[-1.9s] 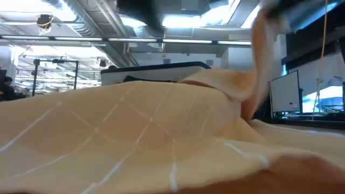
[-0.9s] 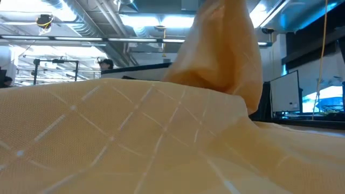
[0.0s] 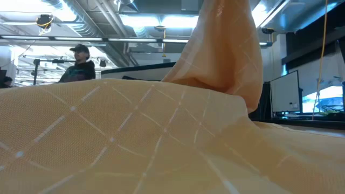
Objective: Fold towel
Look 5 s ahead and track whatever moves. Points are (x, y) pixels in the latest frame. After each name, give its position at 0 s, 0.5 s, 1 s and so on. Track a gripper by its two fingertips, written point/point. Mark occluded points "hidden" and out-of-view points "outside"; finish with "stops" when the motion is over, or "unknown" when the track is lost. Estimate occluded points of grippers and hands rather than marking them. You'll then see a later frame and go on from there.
yellow checked towel: (181, 121) (181, 121) (164, 119) (154, 120) (156, 125) (156, 127) (157, 127) (163, 120) (172, 108) stops
robot's left gripper: outside outside outside outside (19, 34)/(18, 33) (19, 37)/(18, 37) (28, 39)/(27, 38) (30, 39)/(28, 38) (35, 39)/(34, 38) (50, 44)/(49, 43) (50, 44)/(49, 43)
robot's right gripper: outside outside outside (265, 81)/(264, 81) (218, 76)/(225, 74) (280, 117)/(274, 116) (258, 60)/(256, 58) (255, 138)/(259, 133) (334, 146)/(326, 140) (291, 86)/(288, 81) (298, 111)/(299, 115)

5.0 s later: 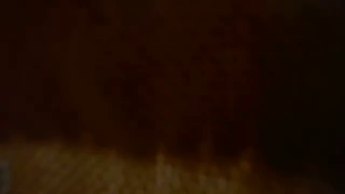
robot's right gripper: (298, 111)/(299, 115) (296, 133)/(299, 135) (291, 126)/(291, 126) (289, 74)/(288, 84) (207, 38)/(203, 42) (201, 80)/(199, 78) (246, 87)/(246, 87) (265, 91)/(263, 90) (278, 36)/(275, 43) (312, 99)/(307, 99) (288, 129)/(290, 129)

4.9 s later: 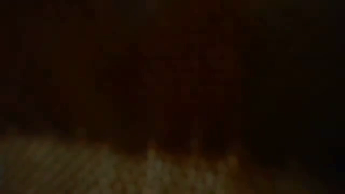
yellow checked towel: (172, 108) (172, 108) (171, 106) (170, 106) (169, 109) (171, 121) (172, 126) (172, 125) (172, 125) (172, 123) (171, 105)
robot's left gripper: (51, 44)/(50, 44) (51, 45)/(50, 44) (57, 13)/(56, 12) outside outside (57, 23)/(57, 23) (25, 110)/(21, 112) (29, 99)/(19, 97) (54, 100)/(53, 99) (53, 97)/(52, 97) outside
robot's right gripper: (289, 126)/(289, 127) (287, 138)/(287, 137) (259, 71)/(259, 71) outside outside (265, 25)/(265, 26) (272, 70)/(272, 70) (272, 70)/(272, 70) (272, 70)/(272, 70) (270, 65)/(269, 65) outside

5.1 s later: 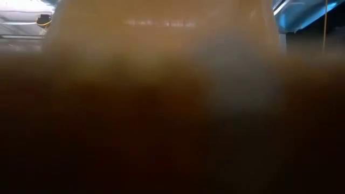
yellow checked towel: (170, 102) (170, 106) (167, 110) (166, 110) (168, 106) (167, 102) (167, 103) (168, 112) (169, 123) (170, 123) (172, 120)
robot's right gripper: outside outside outside (245, 0)/(245, 0) outside (301, 3)/(300, 4) outside outside outside outside outside

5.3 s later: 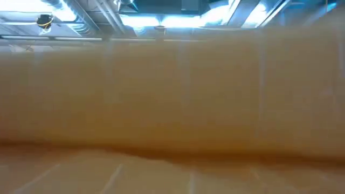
yellow checked towel: (172, 119) (170, 151) (170, 151) (170, 151) (171, 151) (173, 151) (178, 151) stops
robot's left gripper: outside outside outside (20, 137)/(10, 138) (17, 114)/(4, 111) (43, 134)/(36, 135) (94, 103)/(92, 101) (72, 132)/(67, 135) (76, 96)/(70, 95) (75, 105)/(53, 104) (59, 128)/(28, 132)

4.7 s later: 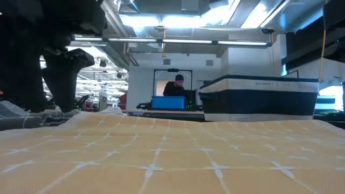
robot's left gripper: (69, 111)/(43, 111) (56, 135)/(23, 141) (51, 142)/(22, 149) (47, 144)/(18, 151) (46, 144)/(17, 151) (45, 144)/(16, 151) (46, 144)/(16, 151) (46, 144)/(17, 151) (46, 144)/(16, 151) (51, 127)/(24, 128) (48, 141)/(21, 145)

